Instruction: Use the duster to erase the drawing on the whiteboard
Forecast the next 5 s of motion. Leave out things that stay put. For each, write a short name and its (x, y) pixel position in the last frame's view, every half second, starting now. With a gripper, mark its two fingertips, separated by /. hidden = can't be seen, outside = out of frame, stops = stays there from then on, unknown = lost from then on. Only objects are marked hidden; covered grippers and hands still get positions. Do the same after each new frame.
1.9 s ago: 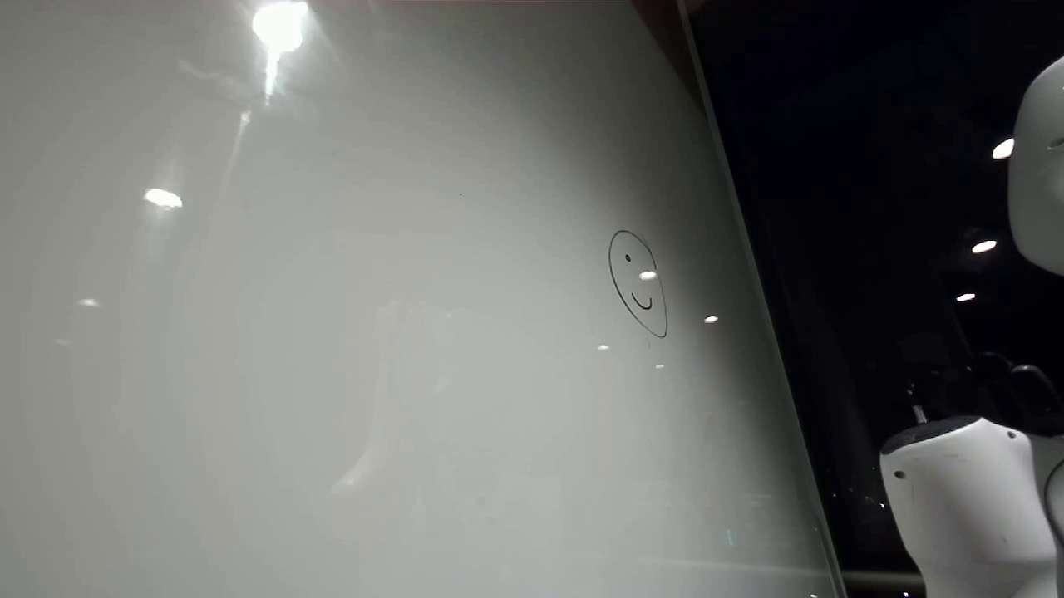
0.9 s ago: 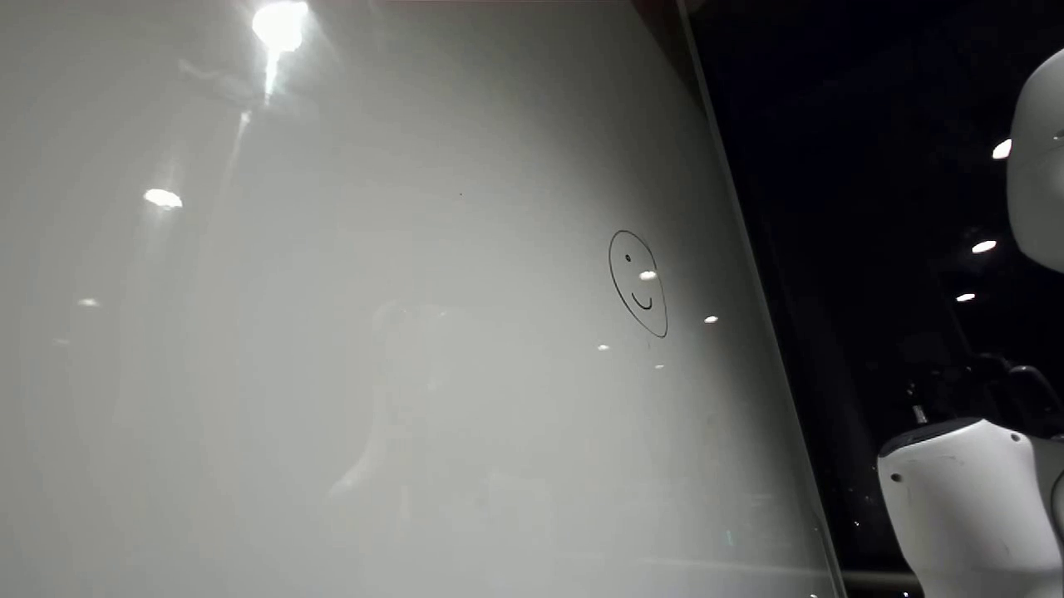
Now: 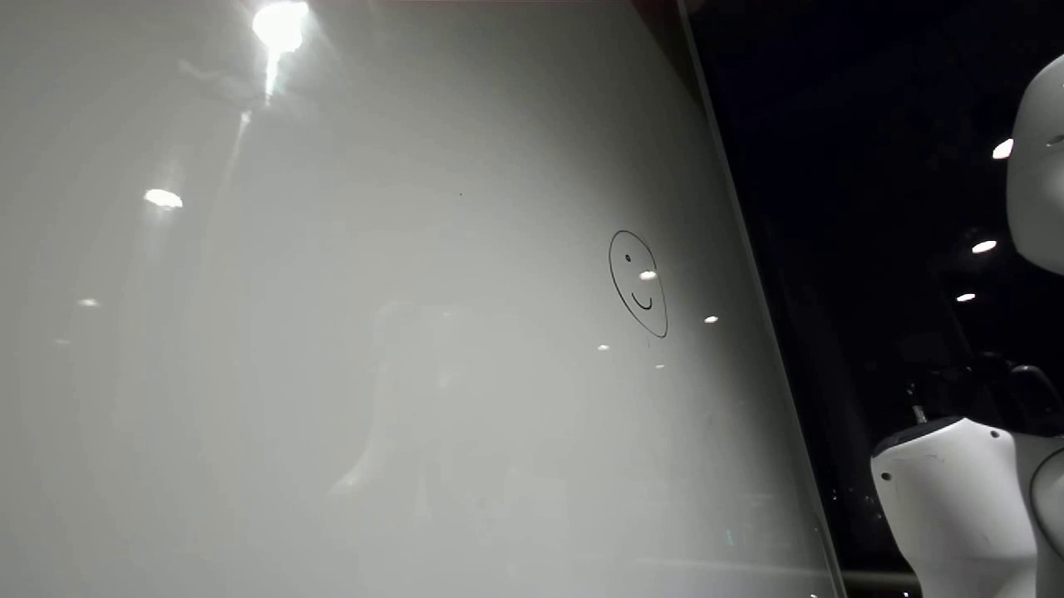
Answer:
dark rectangular duster: hidden hidden hidden hidden hidden hidden (982, 563) (908, 479) (796, 390) (729, 347) (710, 350)
gripper: outside outside outside outside outside outside outside (863, 446)/(870, 445) (759, 367)/(753, 359) (708, 327)/(695, 316) (696, 335)/(682, 326)

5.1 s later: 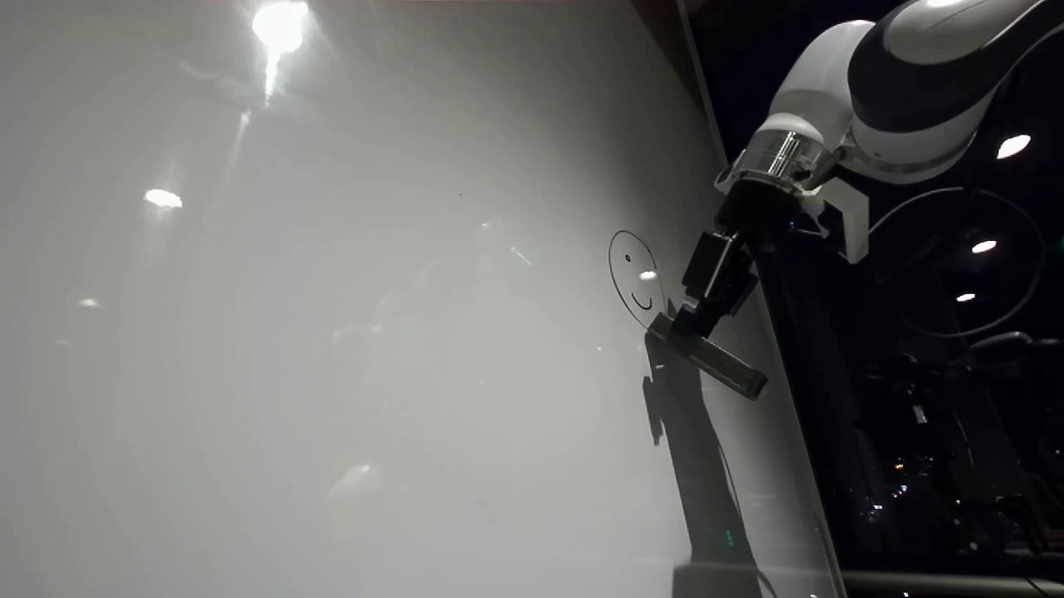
dark rectangular duster: (708, 355) (710, 359) (705, 344) (693, 309) (685, 276) (677, 263) (688, 306) (715, 375) (723, 386) (710, 348) (688, 289)
gripper: (694, 339)/(681, 332) (696, 342)/(682, 336) (693, 329)/(678, 322) (686, 298)/(669, 288) (676, 254)/(659, 242) (668, 232)/(651, 219) (671, 283)/(654, 275) (701, 361)/(685, 363) (708, 373)/(693, 377) (693, 319)/(676, 318) (677, 270)/(659, 265)

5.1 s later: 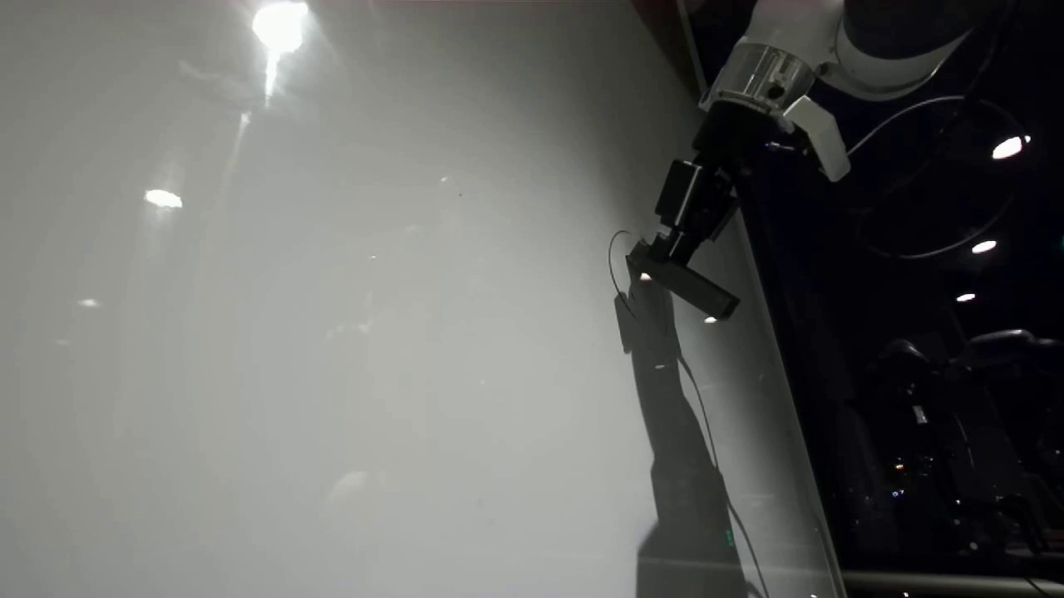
dark rectangular duster: (685, 281) (664, 240) (670, 272) (701, 352) (705, 362) (685, 318) (662, 267) (669, 248) (667, 245) (671, 287) (694, 346)
gripper: (675, 265)/(657, 260) (656, 222)/(638, 212) (662, 256)/(643, 249) (685, 331)/(668, 331) (690, 344)/(673, 345) (668, 292)/(650, 288) (652, 250)/(633, 242) (661, 235)/(642, 226) (663, 228)/(643, 220) (656, 264)/(636, 258) (683, 324)/(666, 327)

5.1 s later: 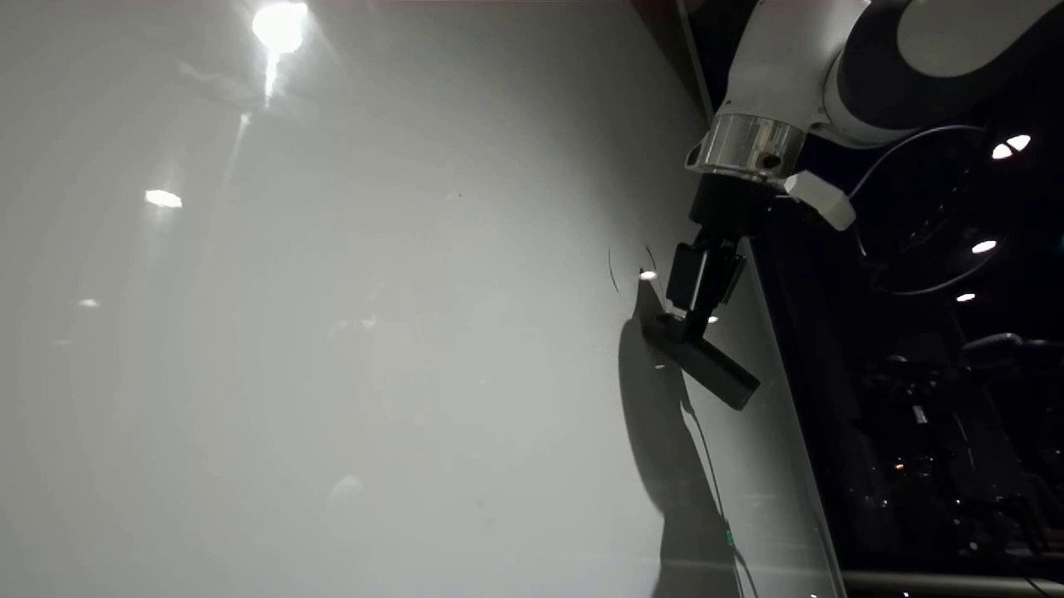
dark rectangular duster: (702, 360) (705, 363) (677, 332) (663, 292) (650, 251) (646, 279) (643, 307) (640, 331) (648, 343) (669, 348) (686, 349)
gripper: (690, 334)/(674, 338) (692, 337)/(676, 342) (664, 304)/(646, 305) (649, 258)/(629, 254) (648, 230)/(628, 225) (651, 242)/(631, 240) (649, 266)/(629, 265) (647, 300)/(626, 301) (652, 308)/(631, 311) (676, 319)/(657, 324) (694, 323)/(676, 329)

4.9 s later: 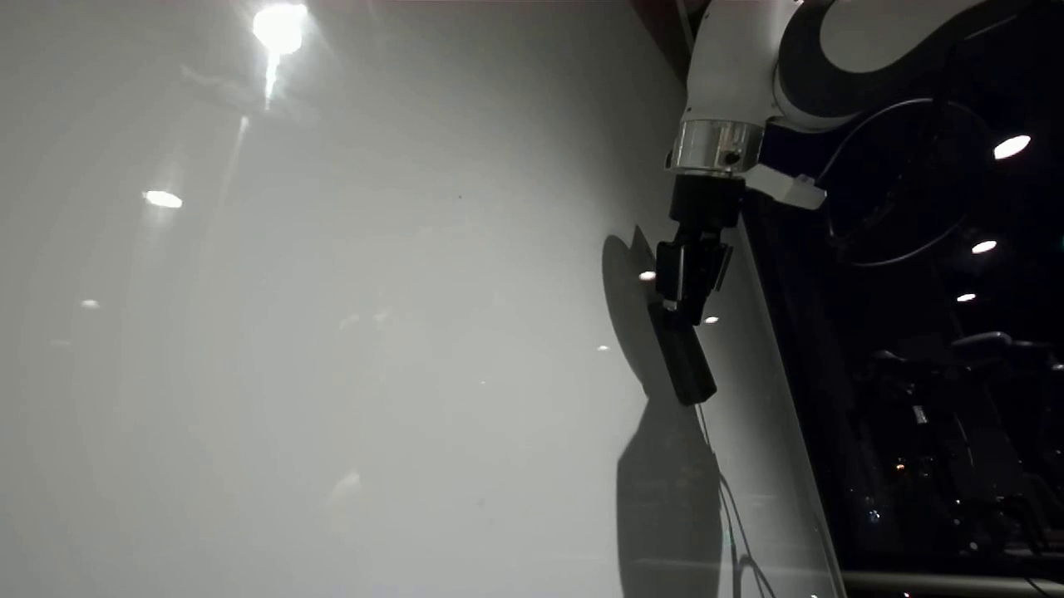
dark rectangular duster: (682, 350) (697, 344) (682, 295) (666, 263) (663, 261) (676, 275) (684, 286) (692, 311) (729, 383) (821, 479) (923, 563)
gripper: (689, 323)/(671, 329) (704, 318)/(686, 325) (699, 278)/(680, 282) (672, 235)/(651, 234) (671, 238)/(650, 236) (685, 255)/(666, 256) (692, 262)/(674, 264) (697, 282)/(679, 286) (721, 351)/(704, 359) (804, 430)/(793, 445) (967, 560)/(972, 589)

